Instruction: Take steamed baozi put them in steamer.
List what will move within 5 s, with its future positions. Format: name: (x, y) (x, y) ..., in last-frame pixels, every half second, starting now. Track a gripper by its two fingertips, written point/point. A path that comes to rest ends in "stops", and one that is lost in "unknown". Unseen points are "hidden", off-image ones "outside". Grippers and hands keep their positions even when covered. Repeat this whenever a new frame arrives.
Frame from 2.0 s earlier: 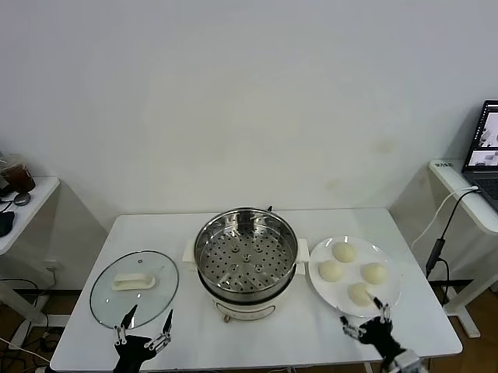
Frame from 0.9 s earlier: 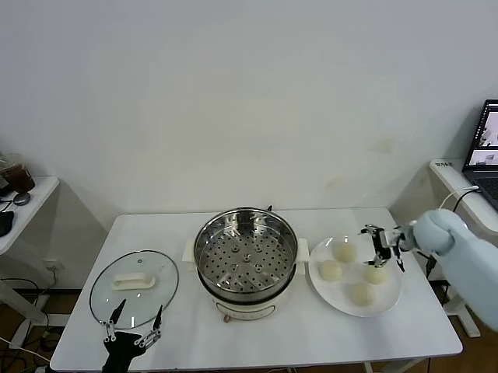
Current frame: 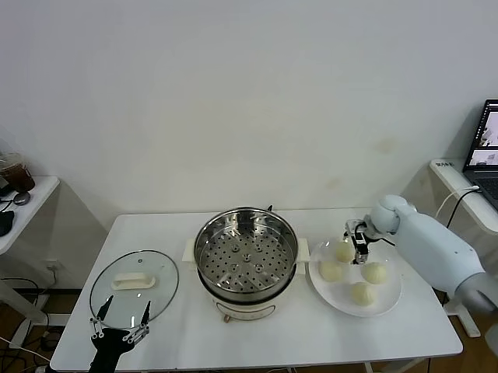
white baozi: (345, 252) (345, 252) (345, 240) (323, 214) (277, 206) (244, 226) (243, 230) stops
robot's left gripper: (111, 295)/(148, 300) (108, 295)/(145, 300) (107, 292)/(144, 297) (106, 284)/(143, 290) (99, 280)/(137, 285) (95, 280)/(133, 285) (95, 280)/(133, 285) (97, 276)/(135, 281) (101, 270)/(139, 277) (105, 270)/(143, 277) (102, 273)/(140, 279)
robot's right gripper: (343, 242)/(349, 265) (345, 249)/(348, 262) (347, 236)/(351, 248) (311, 193)/(317, 206) (248, 215)/(261, 225) (238, 227)/(253, 232) (233, 231)/(252, 235) (235, 216)/(261, 230) (309, 207)/(324, 235) (357, 239)/(366, 268) (345, 254)/(354, 281)

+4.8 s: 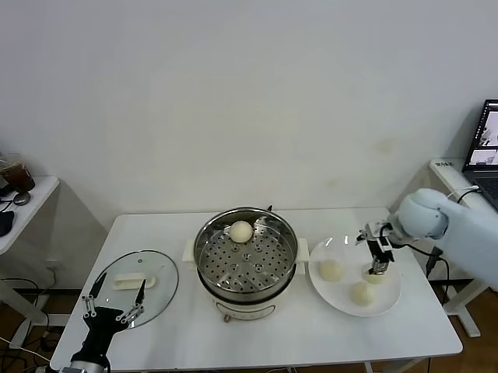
white baozi: (331, 270) (331, 270) (331, 270) (331, 264) (325, 235) (280, 220) (237, 233) (215, 249) stops
robot's left gripper: (104, 272)/(142, 278) (100, 274)/(139, 280) (99, 274)/(138, 280) (100, 274)/(138, 280) (105, 269)/(143, 276) (101, 267)/(139, 275) (97, 270)/(136, 277) (96, 269)/(135, 275) (96, 266)/(135, 272) (98, 261)/(136, 268) (99, 262)/(138, 268)
robot's right gripper: (353, 251)/(362, 279) (333, 257)/(342, 283) (328, 262)/(335, 282) (331, 263)/(335, 275) (330, 223)/(333, 237) (270, 214)/(273, 229) (229, 234)/(232, 248) (217, 247)/(219, 261) (218, 236)/(221, 262) (276, 222)/(286, 250) (350, 246)/(364, 275)

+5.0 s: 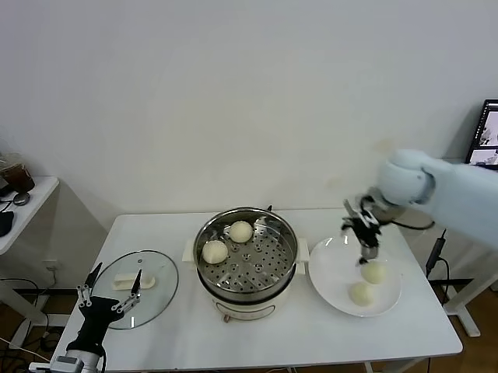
white baozi: (361, 293) (361, 293) (361, 293) (361, 292) (358, 270) (326, 218) (259, 239) (248, 259) (242, 273) stops
robot's left gripper: (99, 262)/(138, 268) (92, 264)/(132, 270) (91, 265)/(130, 270) (90, 265)/(129, 271) (91, 263)/(130, 269) (92, 259)/(131, 264) (84, 261)/(124, 265) (77, 263)/(118, 266) (76, 263)/(116, 266) (77, 260)/(117, 263) (86, 259)/(126, 264)
robot's right gripper: (350, 246)/(364, 275) (362, 274)/(375, 303) (358, 282)/(368, 310) (357, 287)/(363, 305) (356, 269)/(361, 285) (311, 212)/(318, 229) (246, 242)/(263, 254) (231, 268)/(251, 272) (231, 279)/(256, 281) (248, 245)/(279, 255) (332, 221)/(352, 247)

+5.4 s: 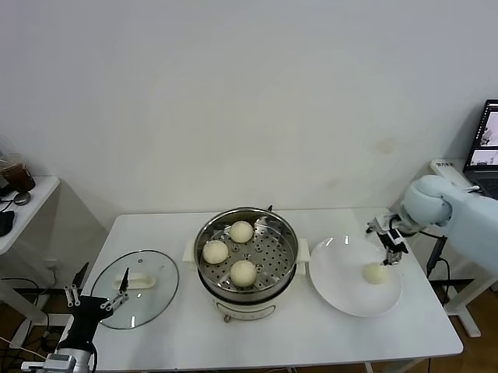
white baozi: (375, 273) (375, 273) (375, 273) (375, 272) (373, 263) (318, 224) (285, 220) (265, 239) (267, 242) (268, 246) (269, 249)
robot's left gripper: (86, 261)/(126, 266) (85, 262)/(125, 267) (83, 262)/(123, 268) (81, 262)/(121, 267) (85, 259)/(125, 265) (96, 260)/(133, 265) (108, 268)/(143, 273) (110, 268)/(145, 273) (110, 267)/(145, 273) stops
robot's right gripper: (368, 241)/(381, 268) (380, 257)/(391, 284) (374, 261)/(383, 287) (374, 267)/(380, 284) (374, 260)/(378, 273) (327, 210)/(331, 224) (270, 220)/(273, 236) (272, 236)/(274, 250) (272, 242)/(274, 256) (269, 234)/(274, 261) (264, 217)/(262, 248)

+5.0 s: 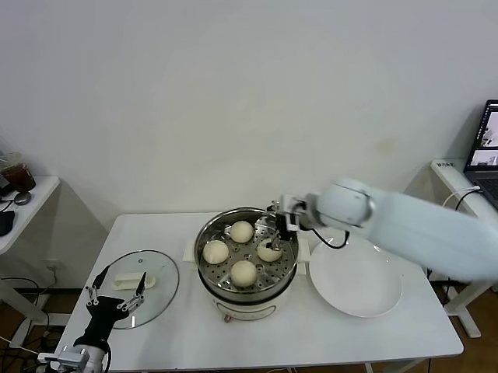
glass lid with cream handle: (134, 289) (134, 289) (134, 289) (134, 289) (134, 289) (134, 289) (134, 289) (128, 287) (114, 272) (130, 253) (191, 248)
robot's left gripper: (107, 264)/(143, 270) (110, 266)/(147, 271) (101, 266)/(138, 273) (99, 273)/(121, 290) (122, 271)/(128, 289) (128, 259)/(131, 277) (130, 254)/(133, 268) (129, 261)/(130, 264) (106, 250)/(108, 252) (111, 213)/(113, 216) (185, 211)/(186, 213)
robot's right gripper: (264, 217)/(262, 248) (274, 182)/(256, 213) (364, 228)/(331, 241) (421, 278)/(385, 280) (429, 296)/(392, 296) (429, 303)/(392, 303) (424, 306)/(388, 307) (415, 306)/(380, 308) (409, 302)/(374, 306) (391, 297)/(358, 303) (376, 298)/(345, 304)

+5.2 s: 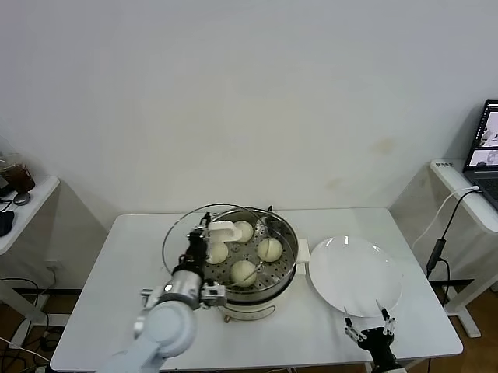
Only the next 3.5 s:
glass lid with cream handle: (216, 246) (237, 247) (245, 249) stops
robot's left gripper: (205, 211)/(205, 214) (235, 214)/(235, 217) (242, 213)/(242, 216) (242, 215)/(242, 218) (239, 216)/(243, 229) (203, 250)/(234, 271) (148, 318)/(186, 322) (124, 344)/(163, 343)
robot's right gripper: (374, 298)/(342, 305) (373, 301)/(342, 308) (371, 303)/(341, 310) (370, 304)/(339, 312) (369, 305)/(338, 313) (365, 306)/(334, 314) (345, 315)/(315, 325) (338, 320)/(308, 330)

